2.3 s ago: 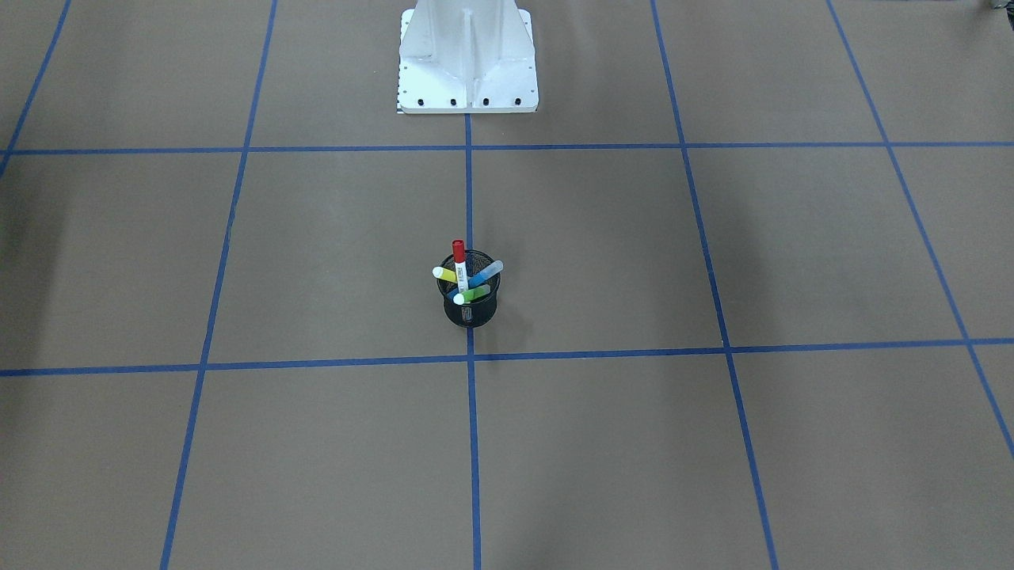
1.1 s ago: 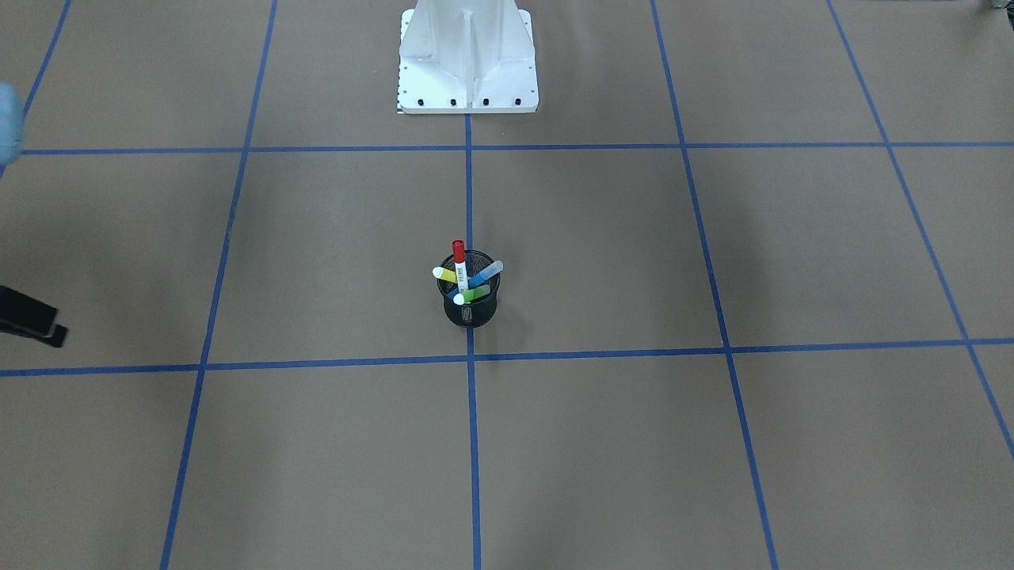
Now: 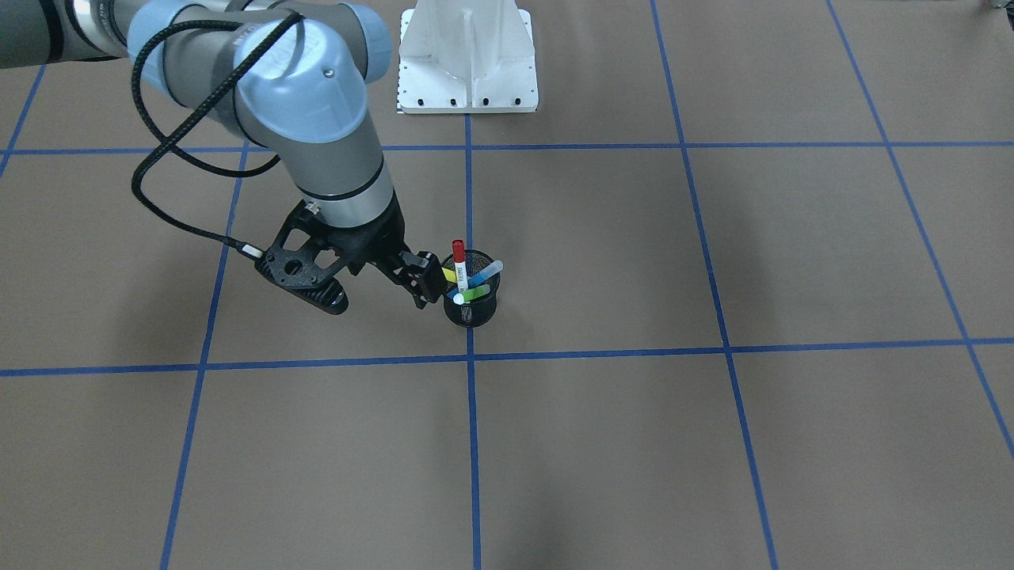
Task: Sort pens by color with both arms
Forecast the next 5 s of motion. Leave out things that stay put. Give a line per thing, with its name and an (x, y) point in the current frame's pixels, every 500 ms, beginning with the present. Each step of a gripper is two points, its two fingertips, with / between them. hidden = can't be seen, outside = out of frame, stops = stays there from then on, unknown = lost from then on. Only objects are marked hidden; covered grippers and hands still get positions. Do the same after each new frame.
robot's left gripper: outside outside outside outside (991, 302)/(930, 300) (919, 285)/(861, 287) (858, 272)/(801, 274) (822, 272)/(765, 272) (811, 273)/(754, 269) stops
robot's right gripper: (421, 302)/(361, 272) (489, 267)/(454, 218) (516, 252)/(487, 205) (500, 285)/(471, 237) (498, 292)/(473, 248) (501, 279)/(479, 241) (502, 270)/(485, 243) (506, 270)/(492, 249) (505, 267)/(494, 252) (504, 270)/(493, 255) (493, 278)/(484, 266)

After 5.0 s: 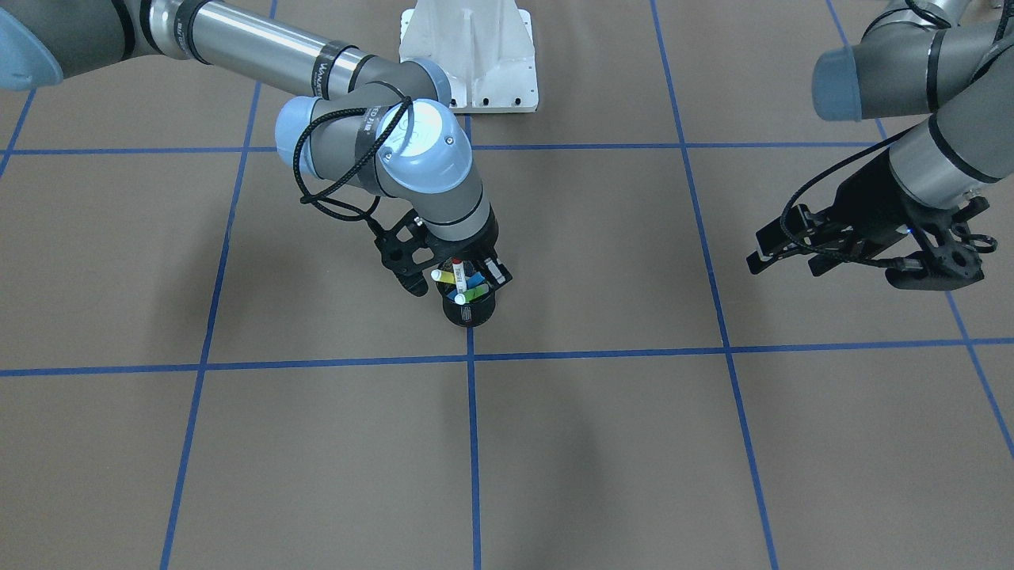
blue pen: (482, 277) (482, 277) (482, 277) (481, 279) (478, 284) (474, 289) (470, 279) (431, 279) (376, 310) (319, 356) (277, 395)
white marker with red cap: (461, 272) (461, 272) (461, 272) (462, 277) (464, 295) (465, 312) stops
yellow highlighter: (453, 280) (453, 281) (453, 281) (453, 284) (454, 294) (455, 304) stops
robot's left gripper: (809, 271)/(752, 268) (808, 270)/(751, 267) (808, 269)/(751, 266) (806, 268)/(749, 265) (805, 268)/(748, 265) (798, 267)/(740, 264) (774, 263)/(717, 263) (728, 258)/(670, 262) (659, 243)/(599, 260) (598, 230)/(541, 259) (532, 257)/(474, 289)
robot's right gripper: (493, 278)/(484, 266) (493, 275)/(486, 266) (497, 276)/(486, 261) (498, 272)/(488, 260) (495, 272)/(488, 265) (493, 272)/(486, 264) (493, 248)/(485, 240) (472, 233)/(465, 224) (275, 293)/(268, 283) (201, 345)/(187, 344) (291, 344)/(278, 344)

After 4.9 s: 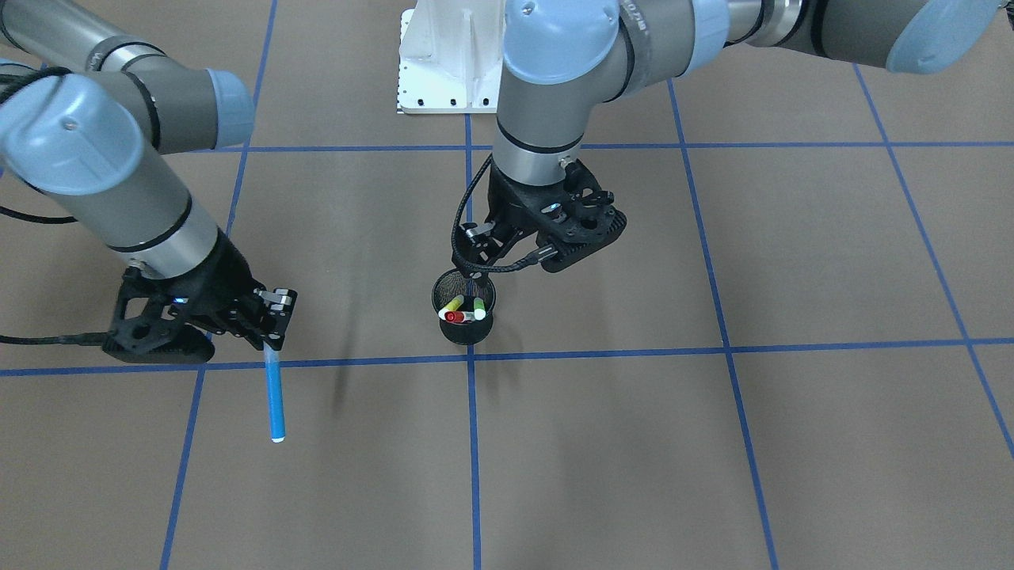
blue pen: (274, 393) (292, 406) (309, 419) (323, 429) (326, 427) stops
white marker with red cap: (463, 317) (463, 317) (463, 317) (463, 317) (463, 317) (463, 317) (462, 316) (462, 314) (461, 313) (459, 303) (457, 287)
robot's left gripper: (542, 251)/(483, 281) (506, 272)/(455, 314) (478, 279)/(439, 325) (473, 284)/(441, 327) (476, 301)/(451, 338) (473, 308)/(453, 337) (469, 304)/(448, 334) (464, 305)/(447, 329) (459, 310)/(449, 324) (460, 307)/(451, 320) (467, 290)/(460, 299)
robot's right gripper: (277, 345)/(264, 345) (314, 361)/(301, 361) (318, 386)/(306, 386) (320, 394)/(300, 394) (309, 401)/(267, 401) (201, 410)/(130, 390) (139, 398)/(65, 371) (135, 393)/(67, 366) (138, 388)/(76, 363) (137, 380)/(75, 355) (136, 379)/(72, 353)

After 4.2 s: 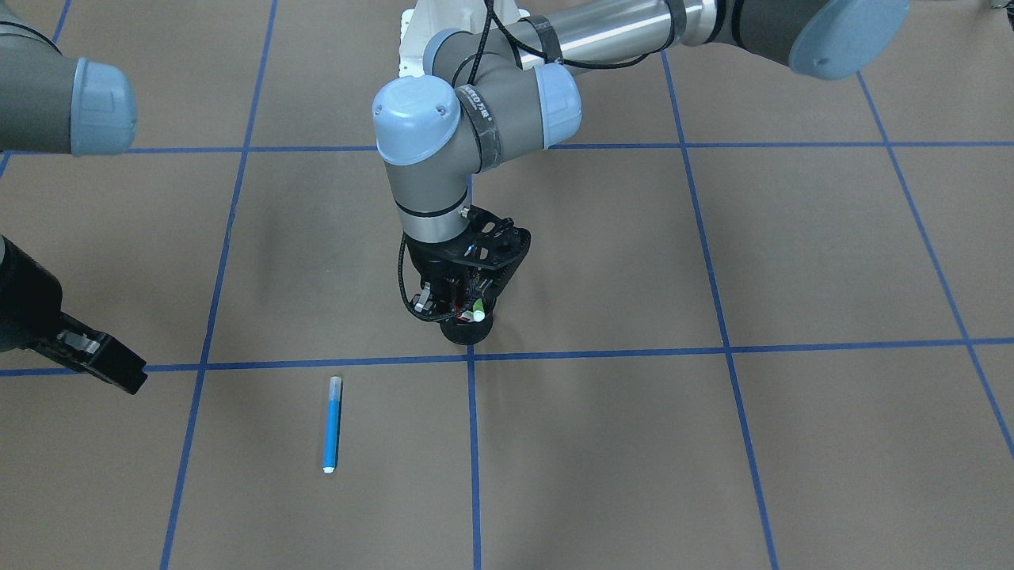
white marker with red cap: (461, 312) (458, 296) (455, 279) (446, 281) (419, 331) (392, 381) (375, 402) (365, 400) (356, 397) (356, 395) (363, 393)
robot's left gripper: (460, 310)/(450, 324) (463, 303)/(454, 315) (469, 272)/(461, 281) (463, 231)/(454, 239) (440, 263)/(429, 269) (403, 349)/(392, 354) (386, 367)/(375, 370) (379, 363)/(360, 367) (369, 321)/(300, 323) (448, 308)/(369, 311) (628, 286)/(554, 295)
robot's right gripper: (139, 385)/(76, 360) (137, 379)/(74, 354) (134, 379)/(71, 353) (119, 381)/(55, 352) (24, 379)/outside outside outside outside outside outside outside

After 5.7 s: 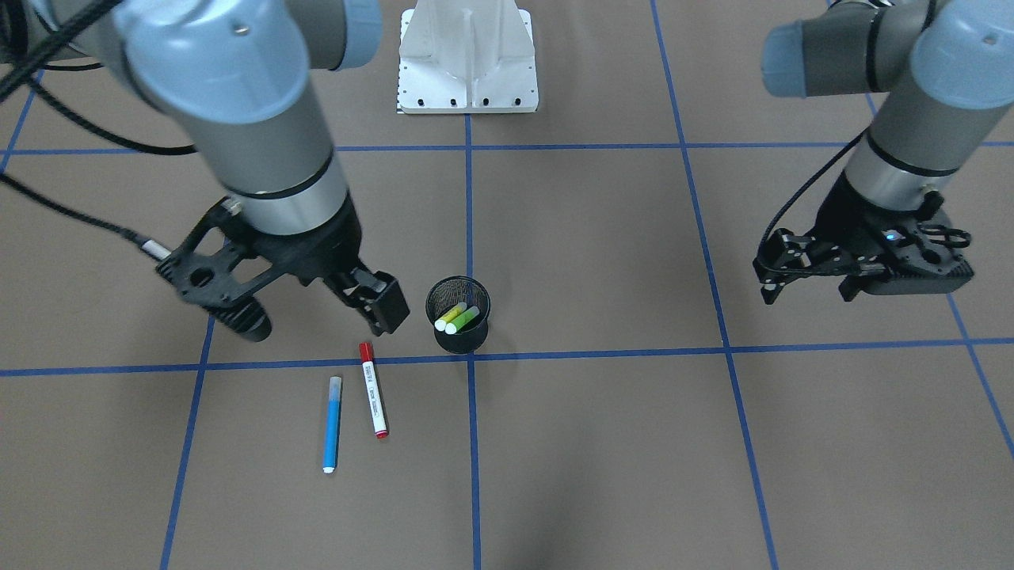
robot's left gripper: (837, 297)/(765, 299) (934, 292)/(860, 288) (981, 295)/(910, 288) (991, 296)/(921, 288) (992, 295)/(921, 286) (990, 294)/(919, 285) (989, 293)/(919, 283) (989, 293)/(919, 283) stops
robot's right gripper: (377, 328)/(312, 284) (436, 313)/(386, 271) (469, 327)/(424, 307) (488, 308)/(448, 295) (480, 317)/(450, 309) (481, 329)/(451, 322) (486, 326)/(455, 319) (485, 324)/(456, 317) (478, 326)/(450, 319) stops

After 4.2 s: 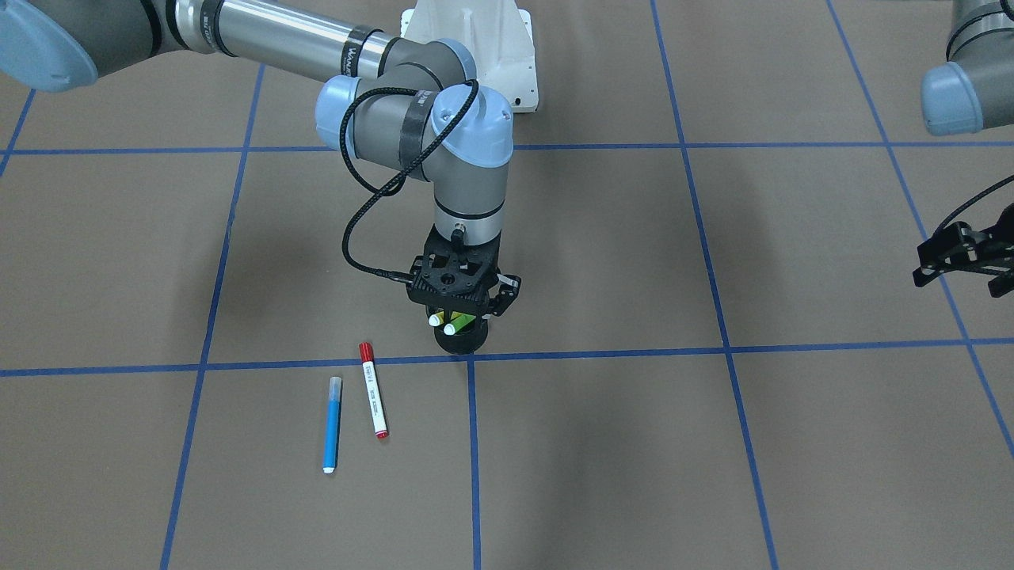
green highlighter: (463, 320) (462, 320) (461, 320) (461, 320) (462, 319) (462, 319) (463, 318) (463, 318) (464, 317) (451, 314) (435, 311)
robot's left gripper: (990, 292)/(919, 282) (992, 289)/(922, 279) (989, 284)/(919, 274) (989, 283)/(920, 272) (989, 281)/(920, 270) (989, 280)/(920, 269) (983, 278)/(913, 270) (921, 280)/(849, 281) (840, 273)/(770, 280) (744, 266)/(676, 281) (692, 278)/(623, 298)
robot's right gripper: (477, 326)/(449, 320) (475, 327)/(452, 322) (472, 328)/(452, 324) (464, 338)/(444, 334) (459, 341)/(443, 338) (461, 340)/(446, 337) (465, 337)/(450, 334) (466, 335)/(449, 331) (466, 332)/(455, 330) (476, 325)/(463, 323) (451, 323)/(437, 321)

